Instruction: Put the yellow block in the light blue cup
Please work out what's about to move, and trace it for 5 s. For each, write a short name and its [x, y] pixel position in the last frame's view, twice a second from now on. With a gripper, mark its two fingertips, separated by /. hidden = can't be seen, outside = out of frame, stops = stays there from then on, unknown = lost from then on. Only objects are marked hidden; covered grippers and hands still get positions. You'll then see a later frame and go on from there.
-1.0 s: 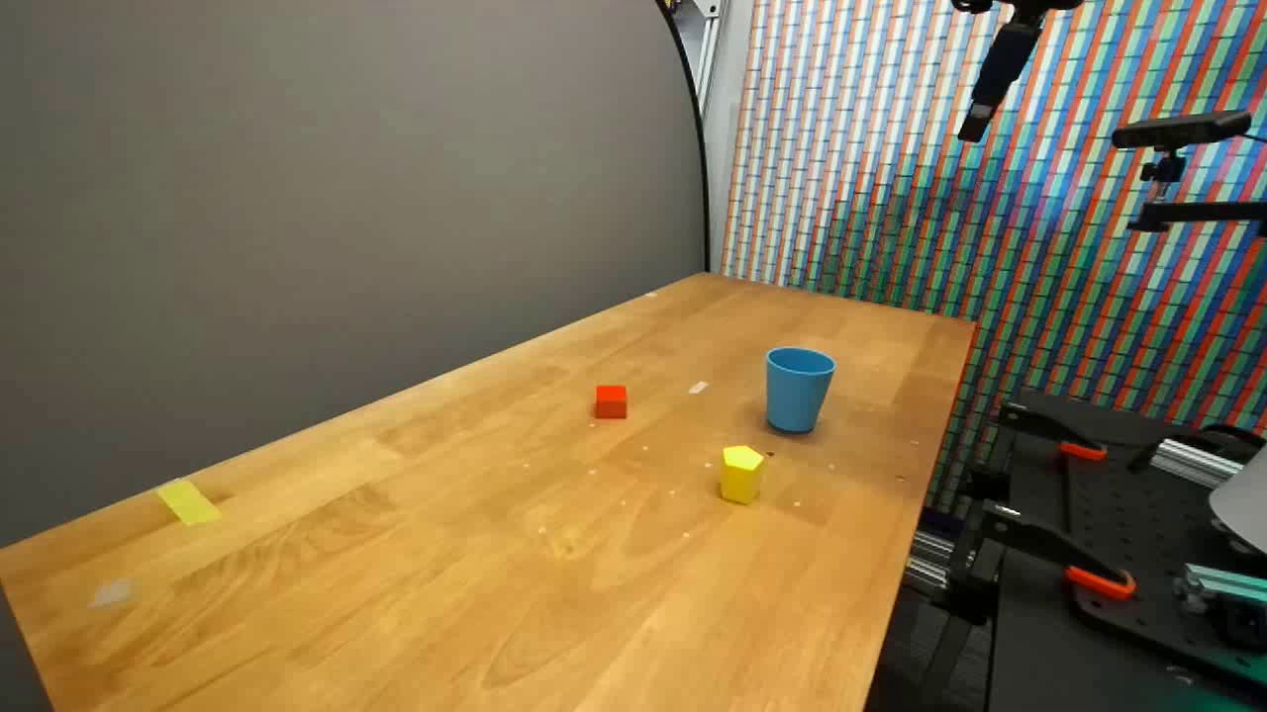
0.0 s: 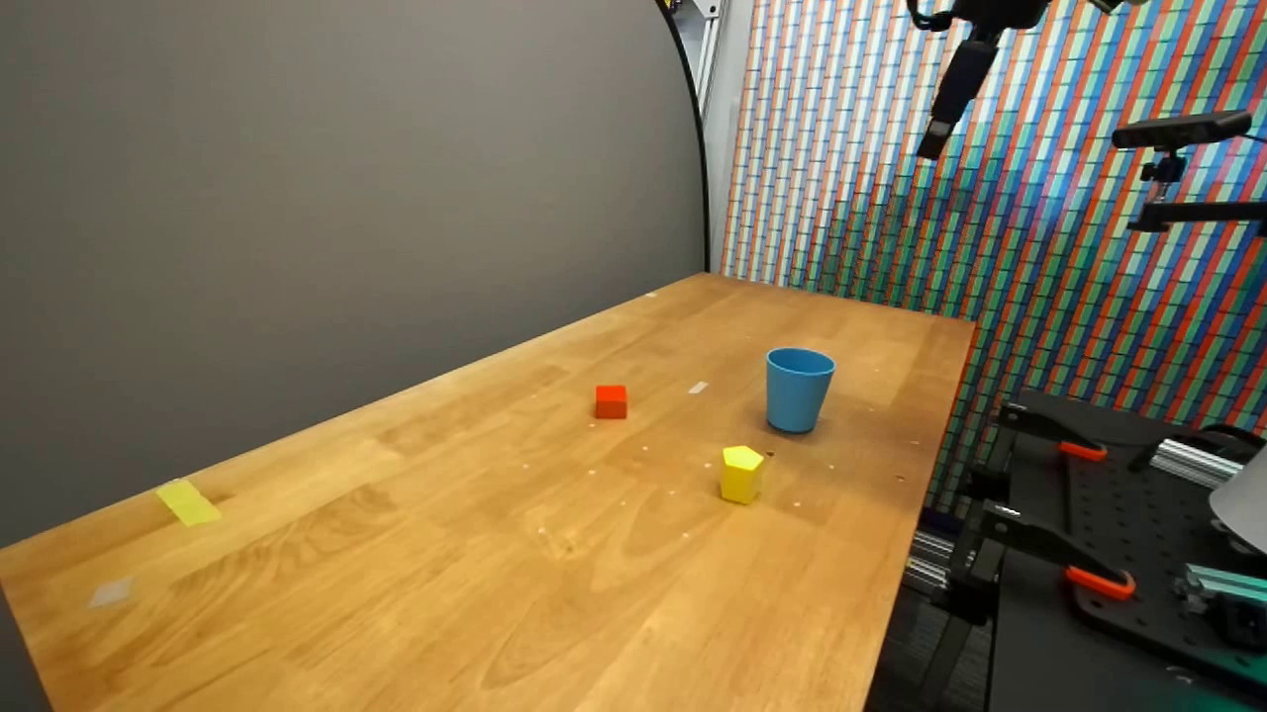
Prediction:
yellow pentagonal block: [740, 475] [740, 475] [740, 475] [740, 475] [740, 474] [737, 452] [734, 354] [779, 309] [812, 322] hidden hidden
gripper: [937, 135]/[926, 157] [862, 271]/[860, 299] [807, 379]/[807, 420] [774, 451]/[776, 500] [736, 466]/[748, 516] [725, 472]/[731, 503] [726, 350]/[718, 371] [789, 317]/[773, 335] [818, 325]/[801, 343] [830, 333]/[803, 355] [833, 312]/[797, 344]

